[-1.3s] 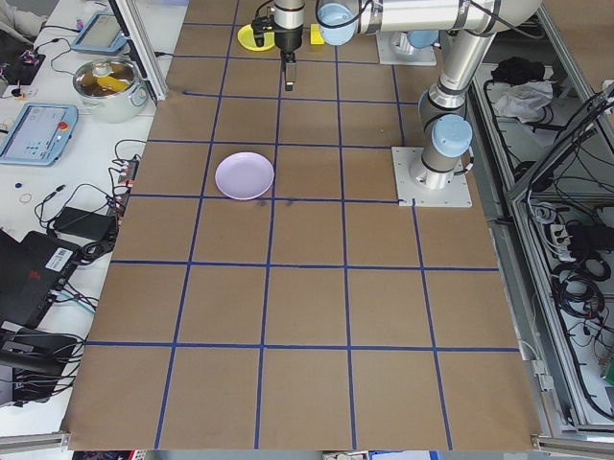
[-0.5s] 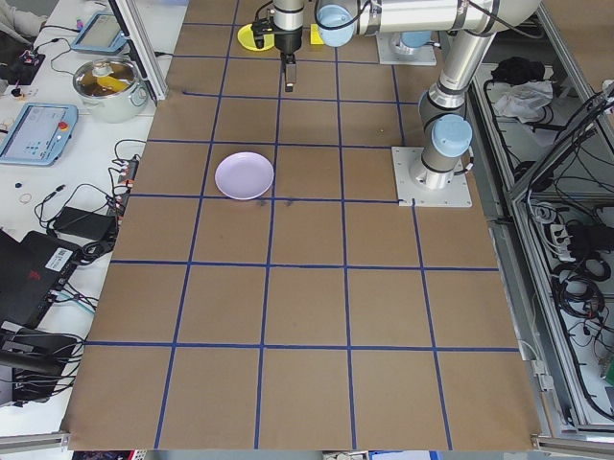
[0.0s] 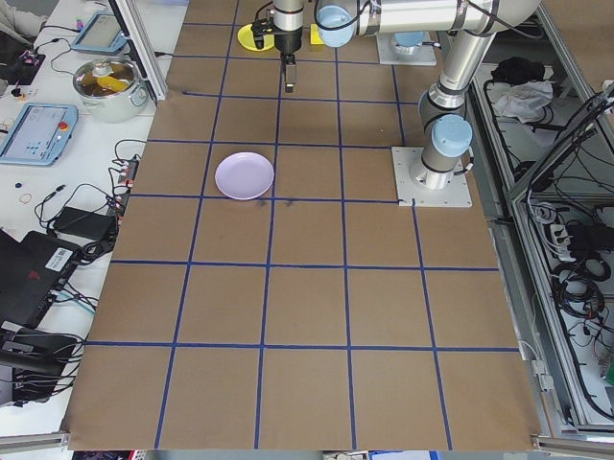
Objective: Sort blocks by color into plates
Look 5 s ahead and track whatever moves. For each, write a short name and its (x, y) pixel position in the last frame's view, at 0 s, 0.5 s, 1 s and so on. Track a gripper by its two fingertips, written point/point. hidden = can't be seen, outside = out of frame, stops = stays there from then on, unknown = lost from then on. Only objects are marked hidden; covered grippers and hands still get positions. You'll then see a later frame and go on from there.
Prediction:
yellow block: (318, 34) (315, 29) (312, 24) (307, 20) (288, 27) (268, 33) (256, 37) stops
right gripper: (318, 37)/(318, 29) (315, 32)/(315, 24) (312, 26)/(312, 20) (307, 22)/(307, 16) (288, 28)/(288, 22) (268, 35)/(268, 29) (261, 38)/(261, 31) (271, 33)/(271, 26) (282, 29)/(282, 21) (289, 43)/(289, 35) (295, 57)/(295, 50)

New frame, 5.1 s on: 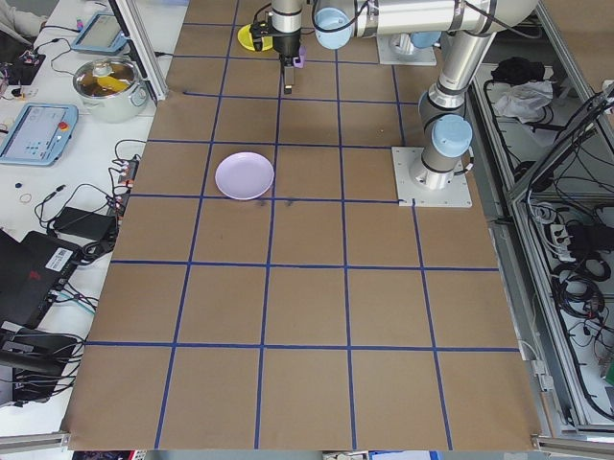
purple block: (296, 57) (300, 76) (303, 94) (303, 104) (302, 108) (302, 108) (302, 108) (302, 108) (302, 108) (301, 106) (298, 104)
left gripper: (288, 93)/(289, 83) (287, 93)/(288, 84) (287, 94)/(288, 84) (290, 91)/(291, 82) (297, 87)/(297, 77) (299, 93)/(299, 84) (300, 102)/(301, 92) (301, 108)/(302, 99) (301, 113)/(302, 102) (300, 111)/(301, 101) (298, 107)/(299, 99)
right gripper: (296, 59)/(296, 53) (300, 78)/(300, 71) (303, 97)/(303, 89) (303, 95)/(303, 86) (300, 77)/(300, 68) (299, 73)/(299, 63) stops

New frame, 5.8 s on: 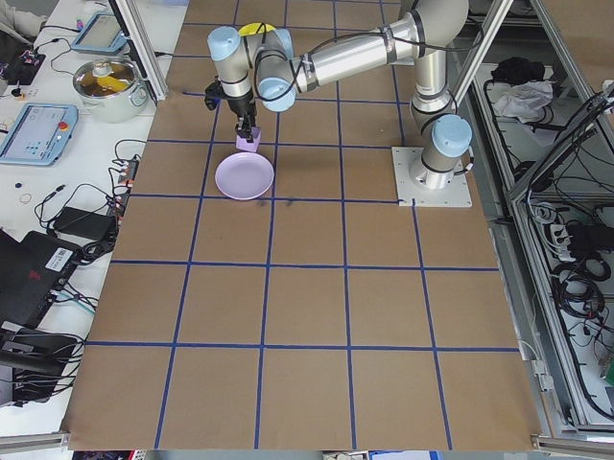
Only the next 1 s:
purple block: (248, 140) (243, 155) (237, 170)
left gripper: (248, 143)/(249, 134) (242, 157)/(244, 149) (236, 172)/(238, 163)

